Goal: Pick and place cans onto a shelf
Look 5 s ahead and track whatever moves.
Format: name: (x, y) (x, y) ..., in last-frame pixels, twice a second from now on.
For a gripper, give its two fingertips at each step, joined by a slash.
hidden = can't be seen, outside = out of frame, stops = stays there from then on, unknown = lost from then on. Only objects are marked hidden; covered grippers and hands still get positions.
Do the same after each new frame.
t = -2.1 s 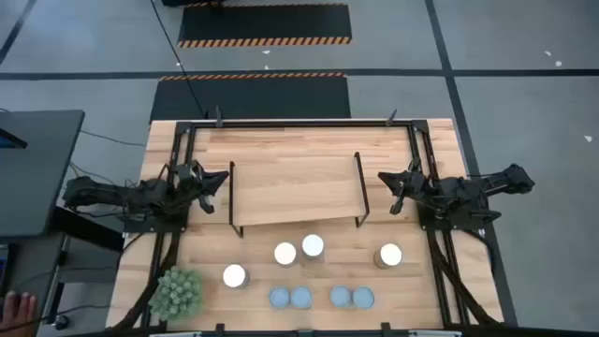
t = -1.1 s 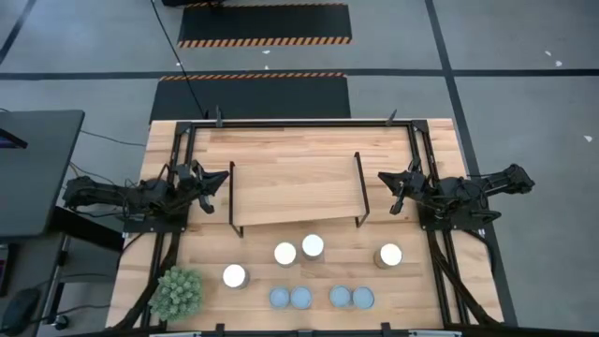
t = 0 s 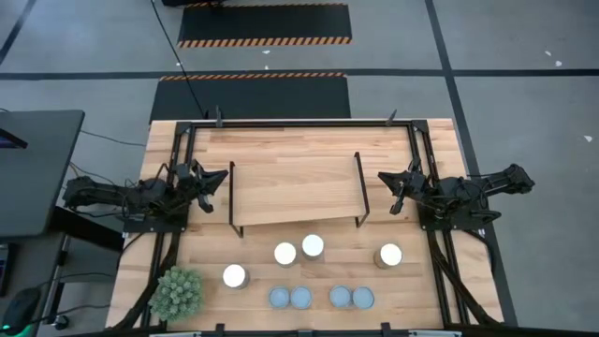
robot's left gripper: (228, 171)/(228, 172) (220, 164)/(220, 164) (214, 165)/(214, 165) (221, 170)/(220, 172) (238, 206)/(235, 215) (246, 242)/(244, 252) (264, 254)/(263, 265) (260, 266)/(258, 280) (249, 269)/(245, 294) (238, 263)/(233, 291) (238, 263)/(236, 291)
robot's right gripper: (378, 174)/(379, 172) (383, 167)/(384, 166) (397, 154)/(397, 154) (408, 147)/(407, 146) (397, 148)/(397, 148) (390, 154)/(390, 154) (381, 167)/(381, 167) (370, 179)/(370, 179) stops

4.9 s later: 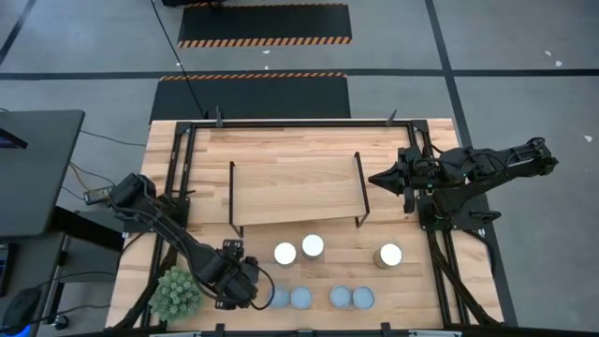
tin can with silver lid: hidden hidden hidden (259, 269) (282, 201) (284, 170) (281, 173) stops
robot's left gripper: (238, 262)/(235, 290) (236, 267)/(233, 291) (239, 271)/(236, 293) (256, 250)/(253, 273) (274, 186)/(274, 208) (279, 158)/(277, 177) (279, 160)/(276, 179) (283, 156)/(281, 182) (281, 141)/(282, 169) (256, 145)/(257, 169) (260, 158)/(261, 177)
robot's right gripper: (368, 180)/(368, 179) (368, 180)/(368, 179) (368, 180)/(368, 179) (368, 180)/(368, 179) (367, 172)/(367, 171) (367, 162)/(367, 162) stops

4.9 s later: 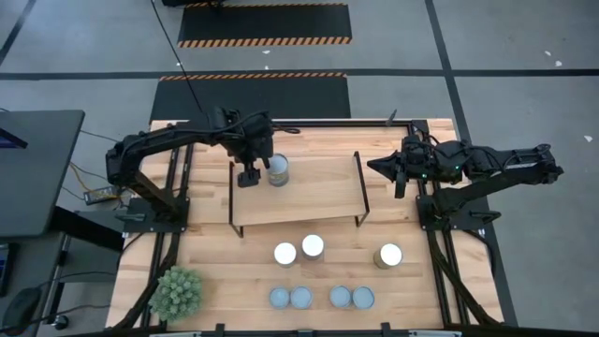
tin can with silver lid: (278, 170) (279, 170) (289, 171) (293, 171) (294, 171) (296, 170) stops
robot's left gripper: (259, 158)/(260, 177) (265, 160)/(266, 176) (277, 167)/(278, 182) (282, 167)/(282, 183) (278, 168)/(278, 183) (285, 161)/(285, 177) (291, 159)/(289, 175) (281, 157)/(280, 173) (280, 193)/(279, 209) (274, 227)/(273, 244) (268, 229)/(268, 246)
robot's right gripper: (366, 163)/(366, 163) (367, 162)/(367, 161) (366, 160)/(367, 160) (366, 159)/(366, 159) (366, 159)/(366, 159) (366, 159)/(366, 159) (366, 159)/(366, 159) (366, 159)/(366, 159) (365, 164)/(365, 164) (355, 205)/(355, 205) (380, 245)/(380, 245)

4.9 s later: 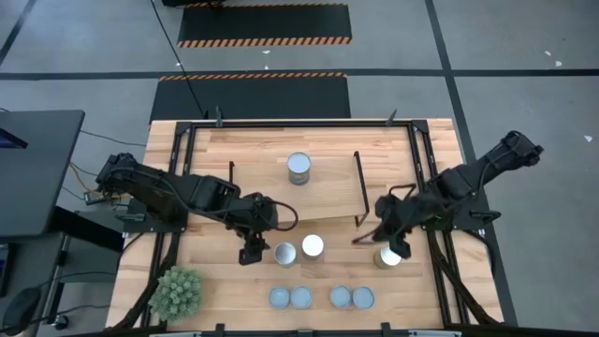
tin can with green label: (388, 256) (388, 256) (388, 256) (388, 256) hidden hidden hidden hidden hidden (356, 244) (350, 223)
robot's left gripper: (270, 230)/(270, 247) (266, 227)/(265, 245) (264, 227)/(264, 244) (265, 227)/(264, 244) (265, 227)/(263, 244) (262, 226)/(261, 244) (262, 226)/(261, 244) (262, 226)/(261, 244) (262, 226)/(260, 243) (263, 216)/(263, 234) (273, 205)/(274, 222)
robot's right gripper: (374, 240)/(374, 240) (396, 260)/(397, 253) (391, 260)/(406, 242) (379, 258)/(398, 245) (379, 258)/(398, 245) (380, 260)/(399, 247) (378, 262)/(397, 250) (377, 263)/(393, 253) (372, 269)/(381, 252) (367, 264)/(367, 243) (356, 238)/(352, 215)

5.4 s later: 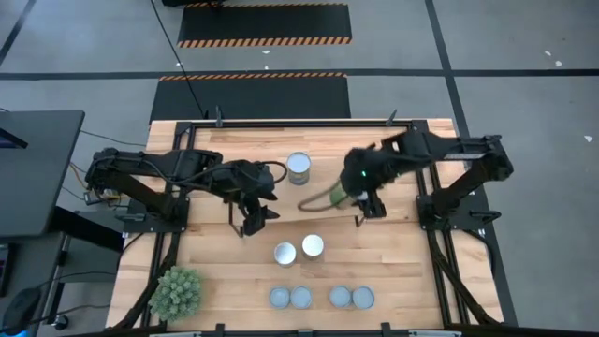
tin can with green label: (343, 195) (338, 167) (339, 168) (338, 168) (338, 168) stops
robot's left gripper: (277, 200)/(280, 216) (275, 190)/(278, 207) (274, 190)/(277, 207) (272, 185)/(275, 202) stops
robot's right gripper: (352, 205)/(347, 183) (344, 177)/(340, 158) (341, 180)/(337, 158) (342, 180)/(338, 157) (343, 178)/(337, 158) (344, 177)/(332, 159) (344, 182)/(330, 161) (338, 183)/(326, 161) (333, 176)/(324, 152) (337, 174)/(329, 150) (339, 168)/(332, 144)

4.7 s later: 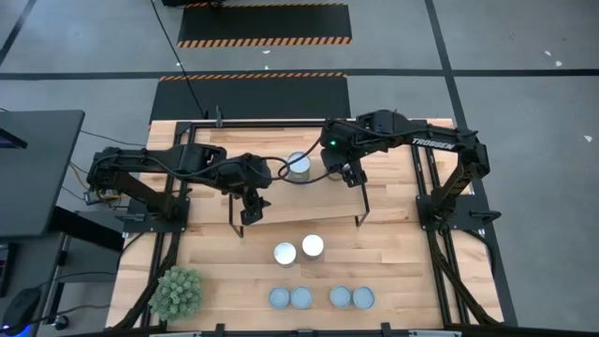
tin can with silver lid: (299, 168) (300, 167) (301, 166) (305, 164) (306, 163) (310, 162) (313, 162) (315, 162) (315, 162) (319, 163) (322, 163)
robot's left gripper: (268, 188)/(271, 204) (276, 181)/(280, 197) (284, 163)/(288, 178) (288, 158)/(292, 173) (290, 149)/(294, 164) (295, 141)/(300, 156) (296, 136)/(301, 151) (298, 134)/(304, 149) (294, 162)/(297, 176) (303, 162)/(307, 176) (305, 160)/(309, 174)
robot's right gripper: (339, 172)/(330, 147) (339, 170)/(333, 145) (348, 169)/(346, 142) stops

